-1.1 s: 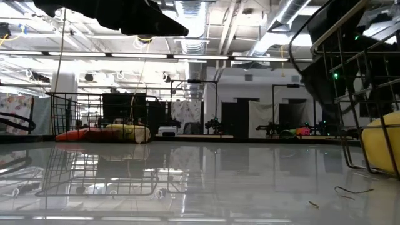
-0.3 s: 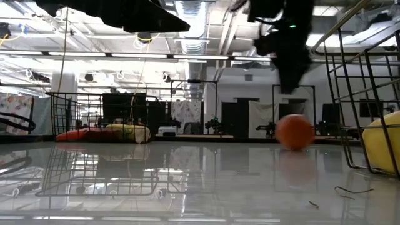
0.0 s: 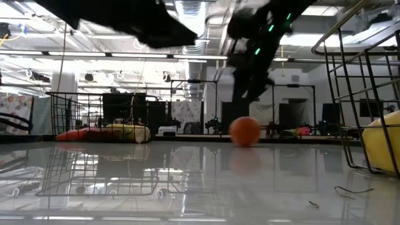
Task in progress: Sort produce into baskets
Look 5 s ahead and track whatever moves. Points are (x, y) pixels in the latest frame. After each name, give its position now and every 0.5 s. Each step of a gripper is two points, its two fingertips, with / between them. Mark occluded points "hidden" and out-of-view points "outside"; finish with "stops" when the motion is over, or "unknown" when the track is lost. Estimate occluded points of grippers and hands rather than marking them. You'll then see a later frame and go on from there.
orange: (244, 131) (226, 131) (223, 131) (224, 115) (245, 83) (362, 0) (381, 75) (383, 84) stops
robot's left gripper: (195, 40)/(197, 34) (190, 64)/(197, 64) (191, 68)/(197, 64) (191, 67)/(196, 63) (191, 67)/(195, 63) (190, 71)/(194, 65) (198, 55)/(200, 45) (157, 41)/(157, 31) (132, 48)/(132, 39) (119, 61)/(118, 51) (110, 68)/(111, 60)
robot's right gripper: (233, 101)/(245, 105) (217, 118)/(228, 118) (212, 115)/(221, 117) (212, 135)/(221, 134) (228, 81)/(233, 94) outside/(365, 23) outside/(384, 41) (318, 26)/(309, 56) (290, 24)/(282, 46) (303, 40)/(295, 61) (316, 41)/(306, 63)

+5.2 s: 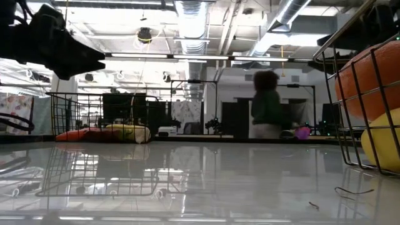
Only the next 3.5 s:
robot's left gripper: (106, 66)/(106, 58) (101, 61)/(98, 52) stops
robot's right gripper: (315, 44)/(306, 65) (314, 57)/(308, 80) (315, 67)/(310, 88) stops

